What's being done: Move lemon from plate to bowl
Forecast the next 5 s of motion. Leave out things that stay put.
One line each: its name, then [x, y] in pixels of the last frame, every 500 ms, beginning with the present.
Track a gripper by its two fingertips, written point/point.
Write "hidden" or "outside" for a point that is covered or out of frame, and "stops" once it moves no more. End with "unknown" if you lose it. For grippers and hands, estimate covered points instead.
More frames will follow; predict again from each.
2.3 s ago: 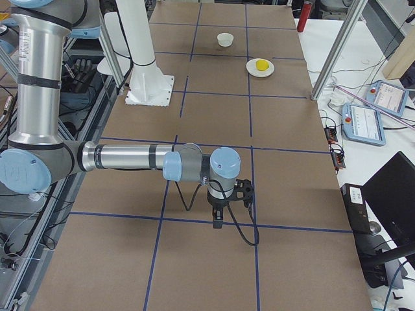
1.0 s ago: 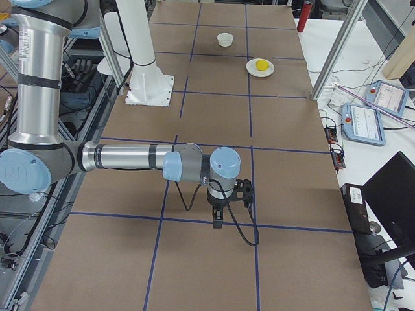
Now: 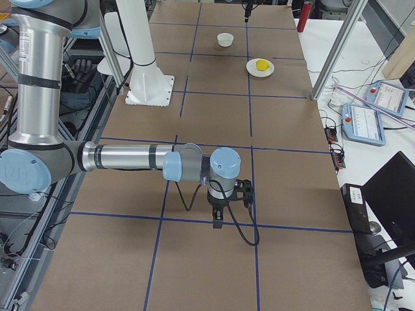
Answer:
yellow lemon: [262, 65] [262, 65] [262, 65] [262, 65] [262, 65] [262, 65] [263, 62] [264, 57] [252, 50] [238, 42] [225, 35]
robot's left gripper: [249, 19]/[246, 24] [258, 34]/[256, 40] [267, 49]/[265, 54] [268, 54]/[264, 61] [265, 60]/[261, 67] [264, 63]/[260, 70] [263, 66]/[259, 72] [265, 59]/[263, 64] [246, 40]/[244, 45] [227, 32]/[226, 37] [223, 36]/[222, 40]

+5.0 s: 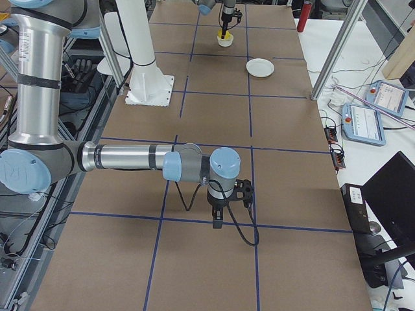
robot's left gripper: [223, 36]/[222, 40] [223, 37]/[222, 41] [226, 39]/[225, 44] [227, 36]/[225, 42] [233, 19]/[232, 25] outside outside outside outside stops

